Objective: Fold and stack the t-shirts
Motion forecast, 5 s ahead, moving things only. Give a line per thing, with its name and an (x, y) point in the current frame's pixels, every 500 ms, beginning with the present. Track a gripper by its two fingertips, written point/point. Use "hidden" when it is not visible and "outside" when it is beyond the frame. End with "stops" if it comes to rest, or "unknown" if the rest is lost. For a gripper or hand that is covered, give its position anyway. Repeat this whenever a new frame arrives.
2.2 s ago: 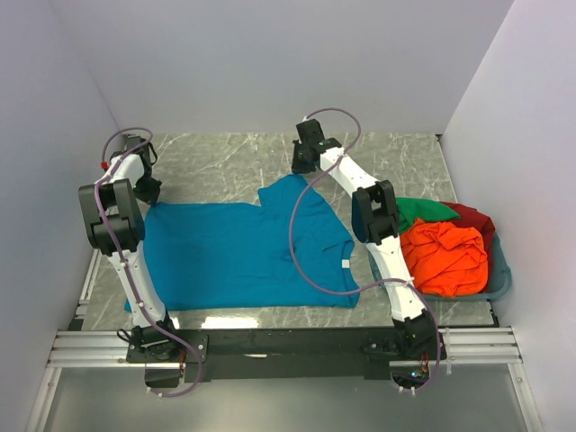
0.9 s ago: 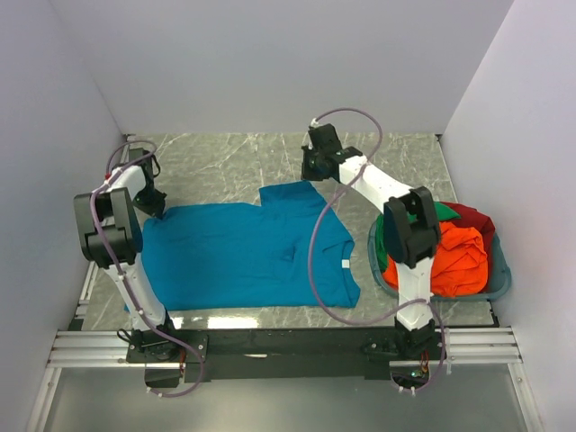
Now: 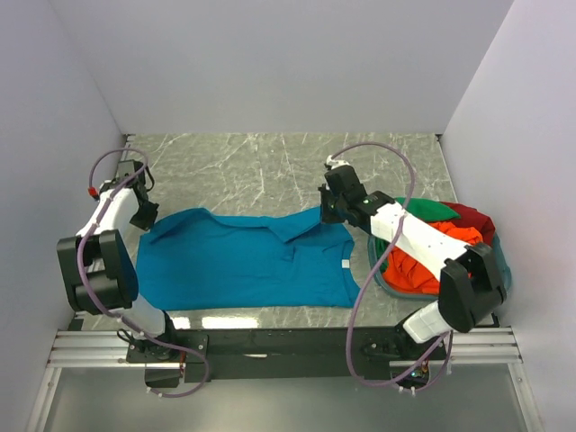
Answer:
teal t-shirt: (245, 260) (245, 265) (245, 268) stops
robot's left gripper: (150, 226)/(150, 226) (139, 231)/(139, 231) (139, 236)/(139, 236) (139, 238)/(139, 238) (139, 240)/(139, 240) (128, 271)/(136, 241) (154, 255)/(168, 227) (163, 267)/(179, 240) stops
robot's right gripper: (322, 215)/(322, 215) (326, 219)/(326, 219) (331, 233)/(331, 233) (328, 256)/(328, 256) (334, 260)/(334, 260) (338, 279)/(355, 278) (300, 273)/(318, 266) (269, 288)/(279, 280) (281, 276)/(290, 271) (288, 278)/(294, 274) (289, 276)/(289, 276)

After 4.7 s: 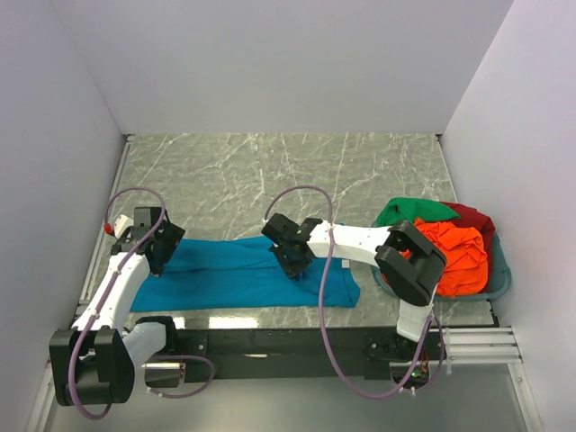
teal t-shirt: (245, 272) (245, 273) (245, 273) (245, 274) (244, 274) (243, 270) (244, 253) (252, 245) (263, 243) (268, 247) (268, 246)
robot's left gripper: (163, 265)/(179, 237) (163, 265)/(179, 237) (163, 265)/(179, 238) (163, 265)/(179, 238) (168, 262)/(184, 236) (170, 264)/(186, 238) (178, 264)/(194, 238) (199, 272)/(215, 247) (235, 289)/(256, 268) (238, 289)/(265, 273) (244, 295)/(273, 288)
robot's right gripper: (291, 276)/(292, 275) (283, 279)/(283, 279) (276, 286)/(276, 286) (267, 288)/(286, 281) (288, 282)/(312, 278) (295, 273)/(318, 273) (293, 222)/(315, 225) (286, 192)/(306, 196) (284, 178)/(303, 183) (303, 167)/(326, 171) (278, 239)/(303, 238)

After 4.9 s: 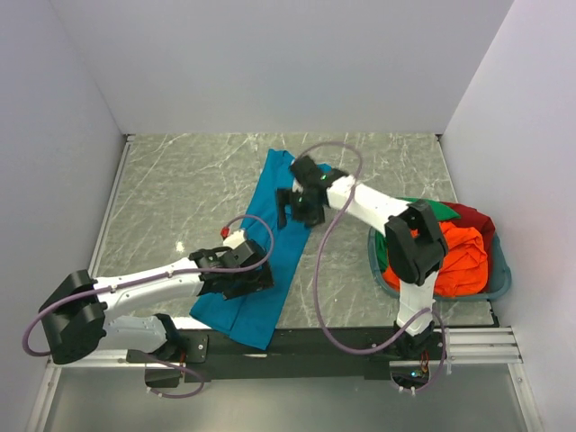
teal t-shirt: (268, 247) (270, 246) (281, 242) (288, 233) (290, 230) (290, 230) (290, 230) (289, 231) (289, 232) (289, 233) (287, 237)
robot's left gripper: (243, 293)/(273, 284) (254, 299)/(282, 292) (277, 295)/(305, 289) (293, 284)/(321, 280) (256, 296)/(285, 290) (239, 314)/(260, 307) (257, 313)/(257, 313) (256, 315)/(256, 315) (258, 316)/(258, 316) (258, 317)/(258, 317) (253, 320)/(253, 320)
robot's right gripper: (280, 228)/(305, 227) (275, 236)/(300, 236) (277, 214)/(301, 215) (283, 198)/(306, 200) (307, 205)/(333, 209) (311, 262)/(336, 266) (313, 279)/(339, 282) (316, 307)/(337, 309) (324, 319)/(330, 319) (328, 318)/(328, 318) (319, 329)/(319, 329)

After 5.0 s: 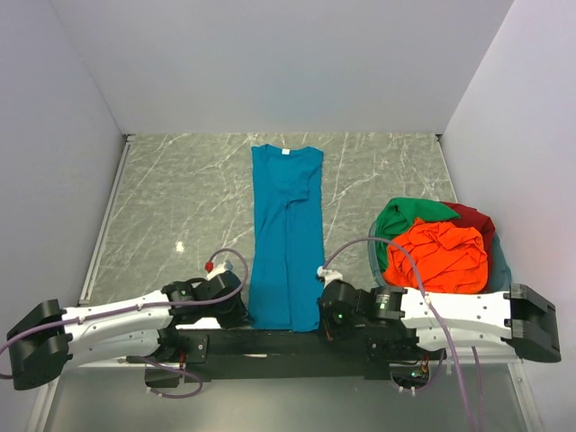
teal t-shirt: (287, 238) (287, 238) (288, 221) (288, 210) (288, 206) (289, 203) (289, 203) (289, 203) (289, 203) (289, 203) (287, 216)
robot's left gripper: (252, 321)/(252, 321) (253, 316)/(253, 316) (262, 265)/(262, 265) (261, 226)/(261, 226) (258, 208)/(258, 208) (259, 203)/(260, 202) (247, 201)/(271, 190) (241, 238)/(263, 226) (252, 252)/(258, 249) (256, 251)/(256, 251) (249, 262)/(249, 262)
robot's right gripper: (319, 334)/(319, 334) (318, 318)/(318, 318) (318, 271)/(318, 271) (320, 227)/(320, 227) (322, 210)/(322, 210) (322, 206)/(322, 206) (310, 195)/(330, 197) (317, 228)/(340, 232) (318, 250)/(332, 253) (317, 256)/(319, 257) (314, 256)/(314, 256)

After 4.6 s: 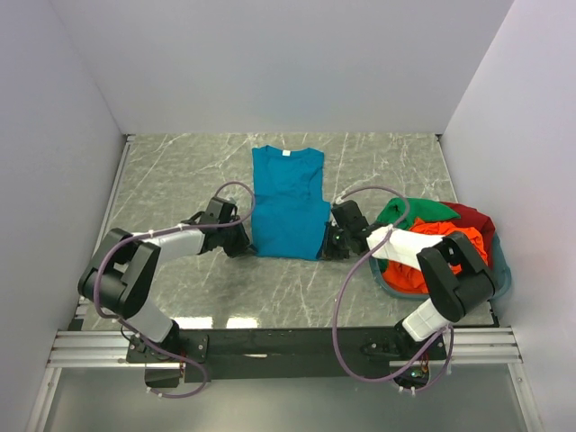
teal t-shirt: (289, 203) (286, 220) (284, 237) (283, 239) (283, 235) (281, 237) (280, 237) (282, 233) (285, 229) (290, 227) (290, 227)
robot's left gripper: (256, 251)/(256, 251) (247, 262)/(247, 262) (230, 258)/(230, 258) (230, 246)/(230, 246) (225, 236)/(225, 236) (223, 237)/(223, 237) (229, 223)/(229, 223) (241, 201)/(241, 201) (252, 186)/(252, 186) (241, 187)/(261, 175) (235, 204)/(259, 192)
robot's right gripper: (318, 257)/(318, 257) (313, 259)/(313, 259) (309, 274)/(309, 274) (313, 261)/(313, 261) (311, 251)/(311, 251) (311, 257)/(311, 257) (316, 247)/(316, 247) (325, 229)/(325, 229) (326, 216)/(326, 216) (325, 199)/(338, 207) (318, 212)/(340, 217)

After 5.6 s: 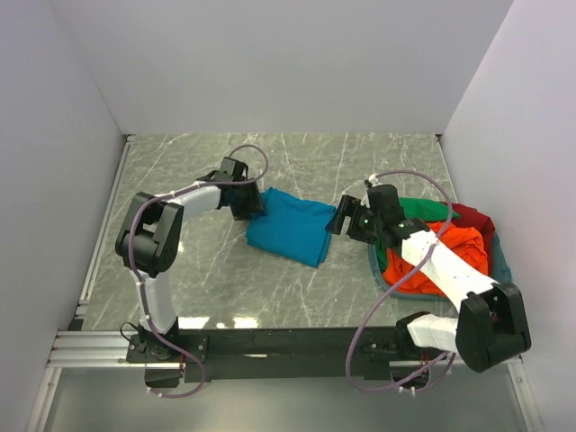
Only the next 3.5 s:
teal t-shirt: (290, 227) (281, 220) (236, 190) (192, 168) (174, 164) stops
robot's left gripper: (253, 218)/(267, 213) (258, 213)/(258, 213) (214, 178)/(214, 178) (161, 164)/(161, 164) (143, 162)/(146, 160) (122, 155)/(143, 140) (163, 109)/(188, 93) (210, 213)/(237, 202)
robot's right gripper: (327, 228)/(349, 234) (331, 231)/(353, 236) (345, 232)/(370, 235) (352, 228)/(379, 233) (352, 228)/(378, 233) (358, 224)/(385, 230) (370, 213)/(397, 224) (367, 224)/(393, 234)

